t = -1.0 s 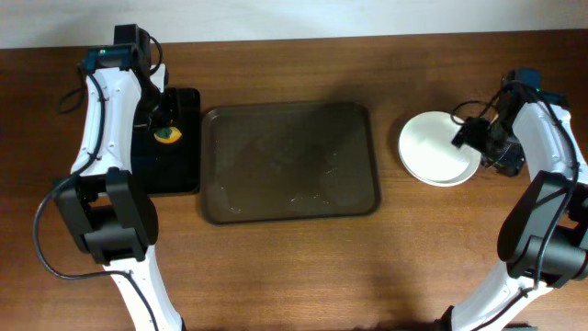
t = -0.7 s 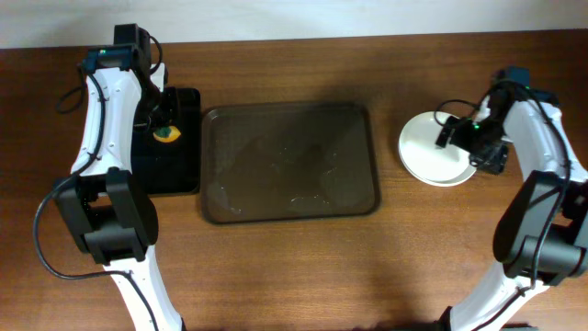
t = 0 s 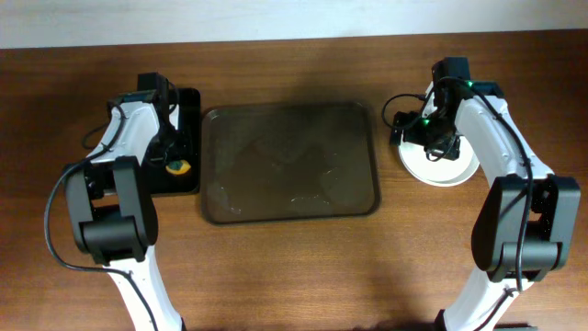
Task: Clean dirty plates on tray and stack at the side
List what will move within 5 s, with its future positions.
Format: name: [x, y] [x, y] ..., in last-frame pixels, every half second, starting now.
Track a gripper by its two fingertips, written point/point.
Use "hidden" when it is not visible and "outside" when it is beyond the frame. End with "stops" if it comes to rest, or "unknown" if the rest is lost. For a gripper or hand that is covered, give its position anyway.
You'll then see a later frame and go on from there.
robot's left gripper: [179, 159]/[179, 159] [161, 157]/[199, 152] [130, 111]/[175, 107] [102, 75]/[154, 70] [102, 75]/[154, 70] [102, 75]/[154, 70] [102, 75]/[154, 70] [102, 75]/[154, 70] [102, 75]/[154, 70] [94, 89]/[150, 83] [33, 219]/[104, 201]
robot's right gripper: [392, 142]/[430, 152] [392, 140]/[430, 150] [392, 129]/[430, 138] [433, 113]/[489, 119] [478, 170]/[547, 174] [460, 164]/[520, 167] [420, 193]/[466, 191] [414, 199]/[459, 198] stops

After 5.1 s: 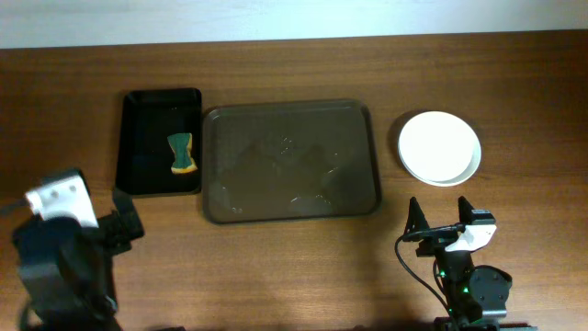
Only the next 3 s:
robot's left gripper: [44, 208]/[111, 188] [101, 208]/[156, 195] [130, 212]/[182, 211] stops

